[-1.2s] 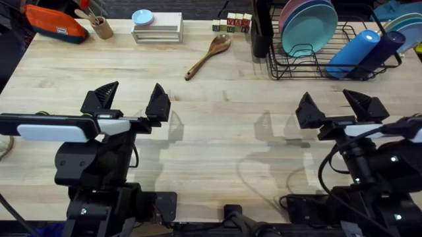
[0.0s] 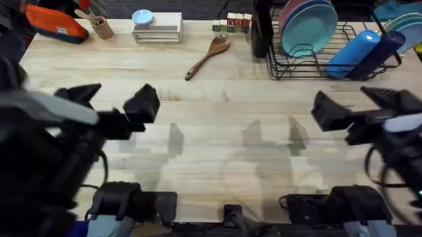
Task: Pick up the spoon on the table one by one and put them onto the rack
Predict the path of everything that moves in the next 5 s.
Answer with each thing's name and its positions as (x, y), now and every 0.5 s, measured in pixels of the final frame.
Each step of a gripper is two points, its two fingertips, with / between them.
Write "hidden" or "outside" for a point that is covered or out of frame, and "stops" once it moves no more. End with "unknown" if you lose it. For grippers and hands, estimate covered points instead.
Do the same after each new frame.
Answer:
wooden spoon: (209, 56) (209, 56) (209, 56) (209, 56) (209, 56) (209, 56) (209, 56) (209, 56) (209, 56) (209, 52) (209, 44)
robot's left gripper: (100, 84)/(143, 83) (90, 51)/(139, 49) (103, 50)/(147, 47) (110, 34)/(154, 36) (157, 15)/(194, 23) (184, 12)/(214, 25) (189, 29)/(216, 40) (194, 43)/(217, 53) (195, 57)/(217, 66) (201, 60)/(212, 64) (207, 62)/(207, 62)
robot's right gripper: (323, 89)/(364, 86) (351, 40)/(401, 38) (330, 37)/(373, 32) (331, 30)/(374, 24) stops

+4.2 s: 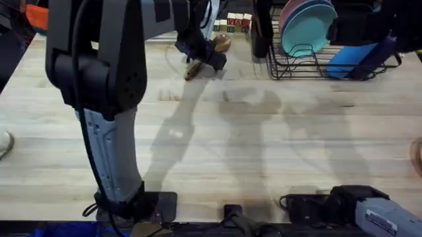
wooden spoon: (209, 56) (209, 49) (210, 41) (210, 37) hidden hidden hidden hidden hidden hidden hidden
robot's left gripper: (196, 58)/(216, 66) (207, 61)/(207, 61) (205, 58)/(206, 58) (204, 23)/(204, 23) outside outside outside outside outside outside (275, 8)/(275, 8)

